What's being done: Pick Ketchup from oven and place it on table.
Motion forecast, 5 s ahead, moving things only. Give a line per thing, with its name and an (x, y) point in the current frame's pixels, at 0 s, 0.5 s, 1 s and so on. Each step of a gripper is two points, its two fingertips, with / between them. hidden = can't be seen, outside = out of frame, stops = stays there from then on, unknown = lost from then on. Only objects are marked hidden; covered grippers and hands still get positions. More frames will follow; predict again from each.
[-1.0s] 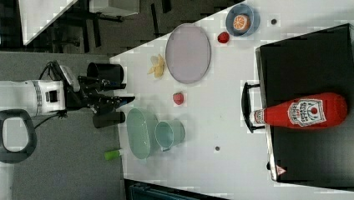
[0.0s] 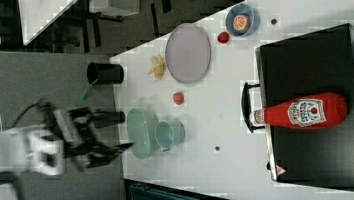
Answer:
red ketchup bottle: (303, 112) (303, 112) (303, 112) (303, 112) (304, 112) (289, 108) (210, 88) (164, 81) (200, 105) (210, 105) (216, 100)
robot gripper: (110, 115)/(133, 144) (181, 110)/(197, 145) (251, 104)/(261, 146) (282, 102)/(287, 142) (287, 101)/(290, 134) (275, 97)/(279, 123) (199, 81)/(211, 105) (155, 77)/(173, 97) (194, 103)/(207, 116) (203, 102)/(215, 117) (205, 97)/(217, 114)

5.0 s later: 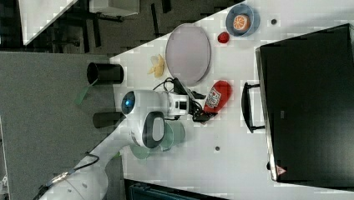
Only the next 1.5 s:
robot gripper: (205, 97)/(217, 114) (131, 77)/(148, 96) (108, 78)/(124, 101) (123, 95)/(133, 120)

